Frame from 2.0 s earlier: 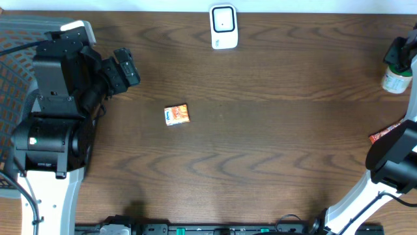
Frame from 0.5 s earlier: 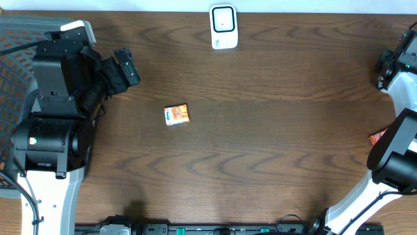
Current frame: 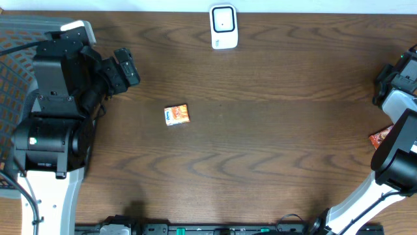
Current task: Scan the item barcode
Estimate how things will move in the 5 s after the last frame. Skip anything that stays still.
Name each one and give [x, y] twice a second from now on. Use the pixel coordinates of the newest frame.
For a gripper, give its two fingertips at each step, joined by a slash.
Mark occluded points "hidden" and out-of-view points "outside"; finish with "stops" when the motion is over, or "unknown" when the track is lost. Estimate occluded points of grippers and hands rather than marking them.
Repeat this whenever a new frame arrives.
robot's right gripper: [390, 72]/[408, 83] [397, 64]/outside [381, 63]/[408, 85] [333, 66]/[361, 83] [297, 70]/[328, 80] [267, 84]/[296, 91] [201, 99]/[228, 94] [173, 102]/[202, 95] [155, 106]/[184, 99] [162, 114]/[190, 108] [170, 118]/[192, 114]

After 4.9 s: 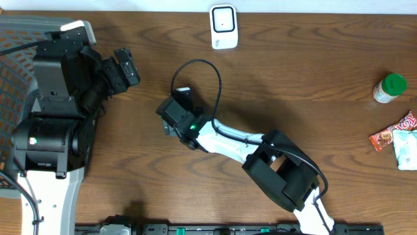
robot's right gripper: [169, 117]/[192, 113] [176, 114]/[191, 111] [202, 110]/[217, 109] [236, 101]/[263, 102] [249, 105]/[249, 105] [249, 110]/[249, 110] [250, 117]/[250, 117] [251, 113]/[251, 113] [244, 115]/[244, 115] [235, 110]/[254, 112] [240, 100]/[265, 119]

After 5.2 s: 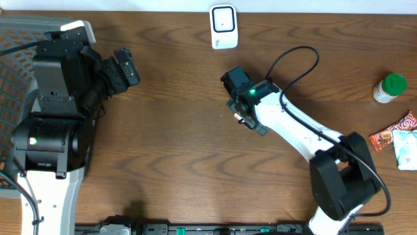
small orange tissue pack: [248, 116] [247, 116] hidden [252, 120] [254, 119] [259, 115] [263, 110] hidden [277, 44] [273, 32] [264, 21]
robot's right gripper: [240, 104]/[263, 124] [234, 101]/[256, 120] [241, 106]/[265, 123] [250, 112]/[261, 119] [251, 116]/[261, 121] [252, 113]/[263, 117] [259, 98]/[270, 101] [260, 72]/[272, 74] [271, 46]/[284, 47] [274, 32]/[286, 32] [260, 13]/[270, 13]

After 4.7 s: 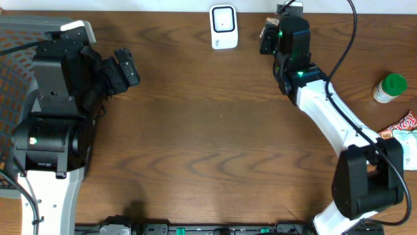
small orange tissue pack: [272, 27] [259, 17] [243, 11] [231, 9] hidden hidden hidden [276, 121] stops
robot's right gripper: [268, 23]/[280, 23] [256, 11]/[265, 10] [241, 0]/outside [221, 2]/[229, 1] [219, 10]/[227, 9] [236, 18]/[247, 16] [279, 74]/[290, 74] [274, 115]/[285, 116] [261, 108]/[292, 111] [256, 117]/[285, 116] [257, 116]/[284, 107]

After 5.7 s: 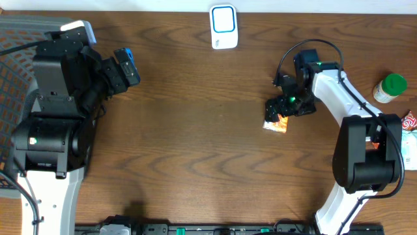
small orange tissue pack: [276, 121] [290, 119] [304, 117] [318, 115] [353, 110] [374, 107] stops
robot's right gripper: [266, 119]/[291, 113] [264, 121]/[285, 116] [273, 126]/[283, 126] [312, 111]/[328, 109] [364, 106]/[383, 109] [375, 97]/[409, 109] [391, 66]/outside [404, 99]/outside [393, 121]/outside [367, 130]/outside [342, 124]/[395, 124]

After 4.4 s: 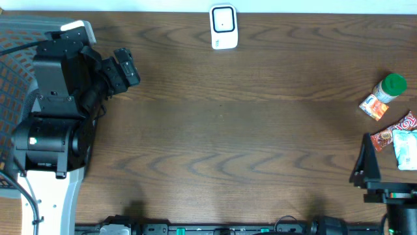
robot's left gripper: [89, 64]/[129, 53] [89, 64]/[129, 53] [89, 64]/[129, 53] [89, 64]/[129, 53] [89, 64]/[129, 53] [89, 64]/[129, 53] [87, 66]/[128, 55] [85, 81]/[127, 76] [98, 124]/[135, 121] [104, 131]/[139, 127] [101, 136]/[135, 132]
robot's right gripper: [371, 133]/outside [343, 123]/[398, 121] [339, 124]/[386, 127] [314, 128]/[351, 131] [310, 132]/[345, 135] stops

